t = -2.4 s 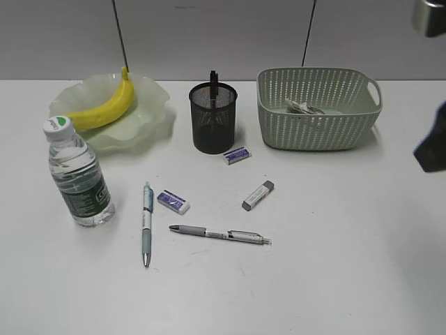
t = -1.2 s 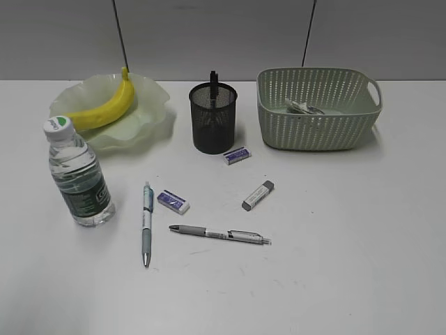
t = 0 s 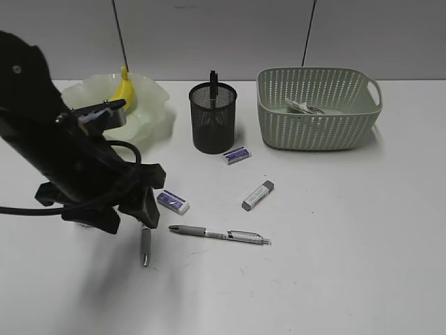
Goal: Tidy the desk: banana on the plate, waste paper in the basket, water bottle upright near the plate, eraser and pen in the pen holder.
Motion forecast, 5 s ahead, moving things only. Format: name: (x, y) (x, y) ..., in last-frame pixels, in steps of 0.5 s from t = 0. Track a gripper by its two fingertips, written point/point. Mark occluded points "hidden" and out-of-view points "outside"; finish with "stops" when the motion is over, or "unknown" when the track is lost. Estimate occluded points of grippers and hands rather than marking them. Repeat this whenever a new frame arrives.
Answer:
grey and white pen: (220, 234) (220, 234) (220, 234) (220, 234) (220, 234) (218, 238) (254, 166) (214, 36) (204, 49) (205, 50) (212, 72)
robot's left gripper: (117, 229)/(151, 224) (136, 194)/(169, 195) (204, 179)/(212, 208) (213, 212)/(213, 241) (221, 223)/(222, 249) (220, 239)/(220, 244) (249, 180)/(250, 185) (221, 20)/(225, 22) (206, 47)/(211, 48) (206, 50)/(210, 50) (209, 64)/(214, 65)

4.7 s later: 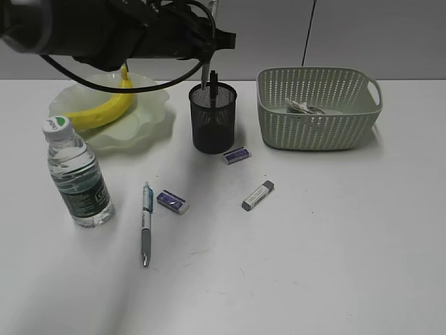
grey and white pen: (209, 44) (213, 93) (215, 106) stops
robot's left gripper: (211, 41)/(216, 41) (210, 76)/(218, 77) (208, 50)/(233, 51) (217, 17)/(230, 25) (84, 75)/(96, 86) outside outside stops
robot's right gripper: outside outside outside outside outside outside outside (423, 123)/(445, 107) (216, 116)/(235, 104) (143, 176)/(166, 169) (137, 215)/(163, 209)

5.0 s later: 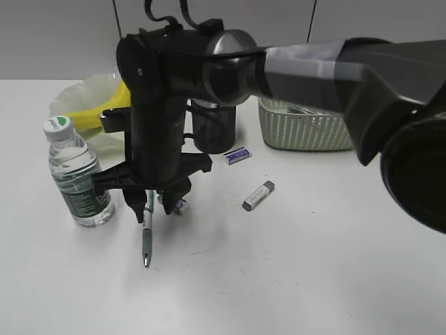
light blue pen: (147, 224) (147, 224) (155, 195) (174, 123) (193, 50) (212, 7) (218, 26) (208, 55) (208, 76) (208, 106) (208, 106)
robot's right gripper: (137, 215)/(163, 209) (128, 222)/(157, 217) (141, 232)/(150, 230) (148, 186)/(156, 184) (173, 9)/(183, 7) (208, 1)/outside (206, 37)/(212, 36) (205, 65)/(211, 63) (202, 78)/(222, 74) (244, 75)/(269, 68) (376, 146)/(408, 128)

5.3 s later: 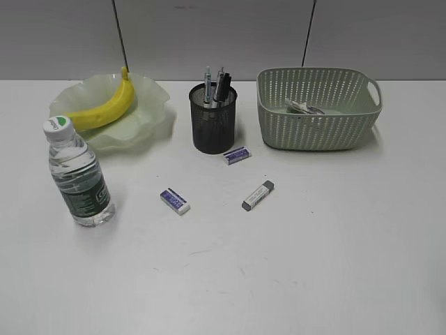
robot's left gripper: outside outside outside (74, 105)/(91, 97) (174, 136)/(193, 128) (179, 156)/(201, 151) (173, 173)/(194, 180) (160, 183)/(187, 201) (167, 184)/(192, 202) (163, 190)/(187, 209) (170, 195)/(187, 211)

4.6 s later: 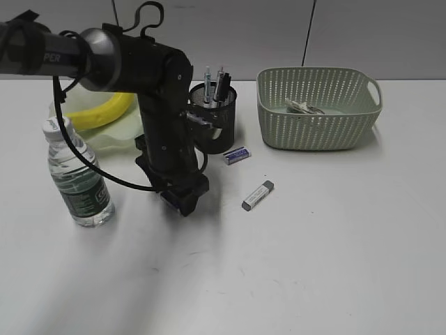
purple and white eraser: (175, 201) (176, 200) (198, 129) (214, 79) (216, 81) (216, 82) hidden hidden hidden hidden hidden
robot's left gripper: (163, 191)/(187, 211) (171, 192)/(188, 209) (204, 105)/(226, 118) (204, 71)/(226, 77) (208, 76)/(231, 82) (208, 74)/(230, 80) (202, 75)/(229, 83) (178, 25)/(209, 33) outside outside outside

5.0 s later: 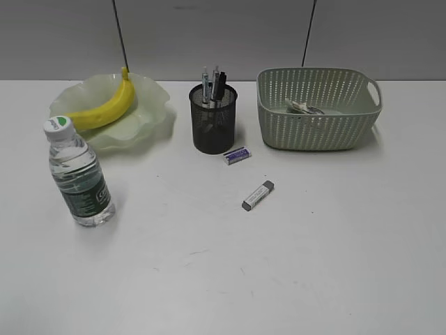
long grey eraser: (258, 195) (258, 195) (258, 195) (258, 195) (258, 195) (259, 196) (261, 190) (243, 157) (225, 125) (211, 98) hidden
robot's right gripper: outside outside (279, 127)/(308, 131) (247, 166)/(272, 175) (240, 188)/(263, 198) (253, 198)/(262, 202) (253, 193)/(262, 195) (204, 114)/(214, 114) (207, 81)/(216, 81) (211, 85)/(221, 84) (219, 92)/(239, 90)

